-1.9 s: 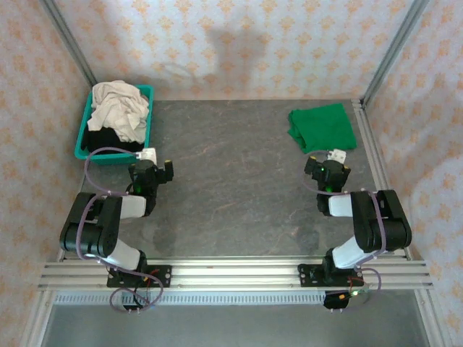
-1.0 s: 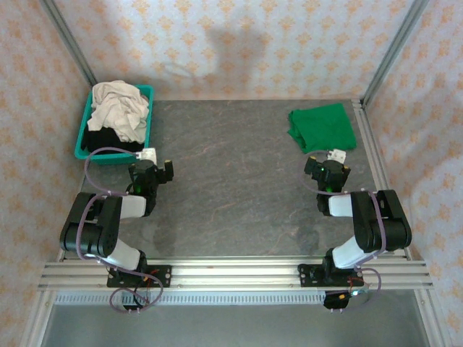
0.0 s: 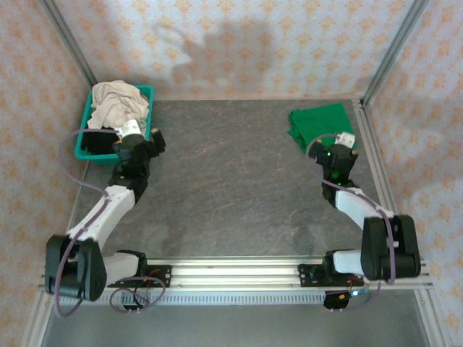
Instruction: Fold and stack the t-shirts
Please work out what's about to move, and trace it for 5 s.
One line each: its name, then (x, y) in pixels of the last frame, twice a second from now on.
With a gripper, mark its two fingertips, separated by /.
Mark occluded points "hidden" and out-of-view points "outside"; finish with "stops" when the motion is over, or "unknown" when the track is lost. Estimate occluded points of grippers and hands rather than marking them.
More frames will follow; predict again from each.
cream t-shirt with robot print: (119, 110) (119, 110) (119, 110) (120, 110) (124, 109) (124, 104) (148, 104) (176, 105) (189, 134) (187, 146) (207, 149)
robot's left gripper: (127, 140)/(154, 132) (111, 129)/(137, 117) (115, 119)/(133, 111) (136, 121)/(136, 121) (124, 99)/(124, 99) (125, 86)/(125, 86) (161, 33)/(161, 33) (193, 9)/(193, 9) (207, 44)/(223, 31) (167, 113)/(193, 107) (116, 153)/(142, 138)
robot's right gripper: (320, 143)/(345, 151) (307, 131)/(328, 141) (305, 147)/(326, 157) (304, 149)/(325, 158) (300, 151)/(320, 159) (291, 153)/(309, 160) (280, 133)/(298, 138) (288, 129)/(308, 133) (284, 139)/(304, 142) (254, 148)/(272, 149) (199, 173)/(215, 162)

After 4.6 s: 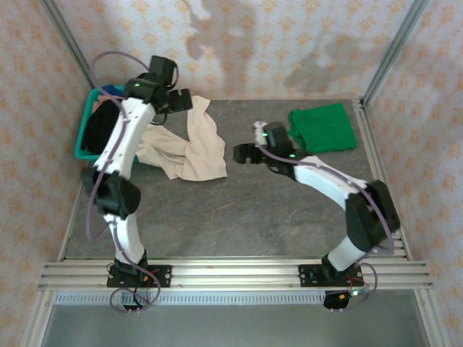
cream t-shirt with robot print: (186, 147) (212, 150) (239, 153) (257, 157) (261, 164) (266, 171) (261, 171) (242, 158) (230, 139) (230, 109) (234, 112)
robot's left gripper: (156, 109)/(184, 103) (116, 155)/(141, 140) (114, 150)/(139, 135) (130, 151)/(153, 139) (216, 181)/(233, 179) (237, 184)/(243, 183) (215, 151)/(215, 151) (189, 143)/(189, 143) (208, 55)/(208, 55) (167, 13)/(167, 13) (184, 47)/(184, 47)
robot's right gripper: (236, 152)/(255, 149) (205, 171)/(215, 163) (228, 128)/(228, 128) (249, 129)/(265, 127) (279, 155)/(296, 156) (276, 163)/(291, 165) (271, 160)/(286, 161) (263, 153)/(269, 154) (260, 141)/(260, 141) (272, 69)/(272, 69) (272, 113)/(273, 113)

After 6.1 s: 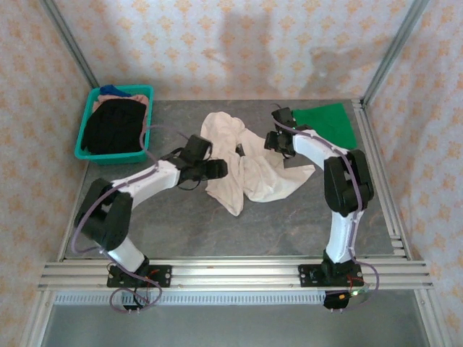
robot's left gripper: (207, 172)/(223, 170) (222, 170)/(222, 170) (189, 137)/(194, 135) (231, 166)/(242, 167) (241, 156)/(250, 157) (220, 181)/(229, 179) (225, 187)/(228, 186) (223, 184)/(223, 184) (188, 165)/(188, 165) (155, 173)/(155, 173) (169, 188)/(178, 183)
robot's right gripper: (271, 144)/(285, 147) (279, 150)/(280, 150) (296, 131)/(307, 134) (302, 168)/(316, 170) (301, 166)/(315, 169) (304, 168)/(316, 170) (304, 168)/(316, 170) (304, 168)/(316, 170) (300, 167)/(313, 170) (294, 162)/(304, 166) (307, 162)/(312, 165)

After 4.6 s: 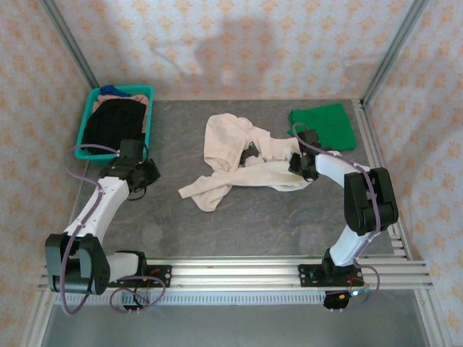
cream t-shirt with robot print: (246, 160) (247, 161) (247, 161) (247, 161) (247, 161) (237, 156) (224, 150) (218, 152) (215, 157) (217, 159) (220, 159)
robot's left gripper: (152, 175)/(152, 175) (170, 191)/(181, 186) (173, 192)/(183, 187) (186, 185)/(186, 185) (182, 190)/(190, 185) (197, 189)/(197, 188) (158, 141)/(158, 141) (148, 175)/(148, 175) (139, 178)/(139, 178) (135, 177)/(135, 177) (141, 180)/(141, 180)
robot's right gripper: (294, 168)/(300, 171) (309, 156)/(317, 160) (297, 160)/(306, 165) (292, 137)/(292, 137) (285, 158)/(297, 161) (284, 165)/(284, 165) (265, 135)/(268, 136) (258, 166)/(272, 167) (260, 174)/(260, 174) (290, 126)/(299, 128) (270, 160)/(281, 162)

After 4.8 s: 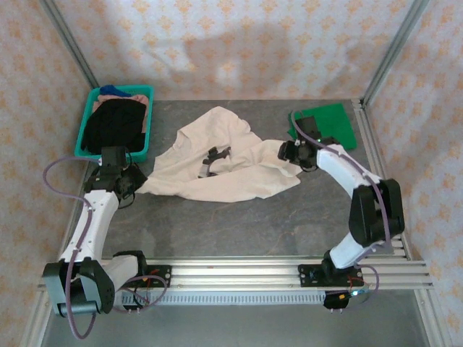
cream t-shirt with robot print: (221, 159) (220, 158) (220, 157) (219, 157) (219, 157) (219, 157) (220, 157) (220, 158) (223, 181) (226, 187) (226, 187)
robot's left gripper: (138, 179)/(138, 179) (142, 180)/(142, 180) (141, 180)/(141, 180) (141, 180)/(141, 180) (142, 181)/(142, 181) (142, 181)/(142, 181) (143, 181)/(143, 181) (124, 142)/(124, 142) (128, 155)/(128, 155) (144, 184)/(144, 184) (144, 184)/(144, 184)
robot's right gripper: (283, 155)/(296, 159) (273, 168)/(284, 169) (286, 133)/(286, 133) (282, 155)/(293, 155) (273, 153)/(278, 153) (279, 142)/(288, 144) (279, 146)/(282, 146) (293, 142)/(293, 142) (294, 163)/(301, 164) (283, 177)/(293, 178) (286, 176)/(296, 177)

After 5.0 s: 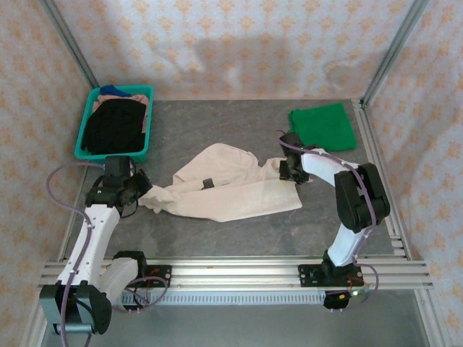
cream t-shirt with robot print: (226, 187) (226, 187) (220, 166) (217, 143) (216, 119) (199, 81) (226, 155) (229, 173) stops
robot's left gripper: (144, 184)/(144, 184) (144, 183)/(144, 183) (129, 152)/(129, 152) (75, 106)/(75, 106) (127, 34)/(127, 34) (95, 48)/(95, 48) (152, 175)/(152, 175) (148, 190)/(162, 181) (152, 181)/(170, 171) (161, 173)/(179, 164) (167, 172)/(184, 164)
robot's right gripper: (286, 176)/(296, 177) (290, 177)/(290, 177) (303, 159)/(303, 159) (345, 109)/(345, 109) (314, 49)/(314, 49) (341, 60)/(341, 60) (314, 188)/(315, 188) (316, 146)/(329, 151) (322, 137)/(331, 142) (333, 134)/(340, 139) (335, 137)/(345, 144)

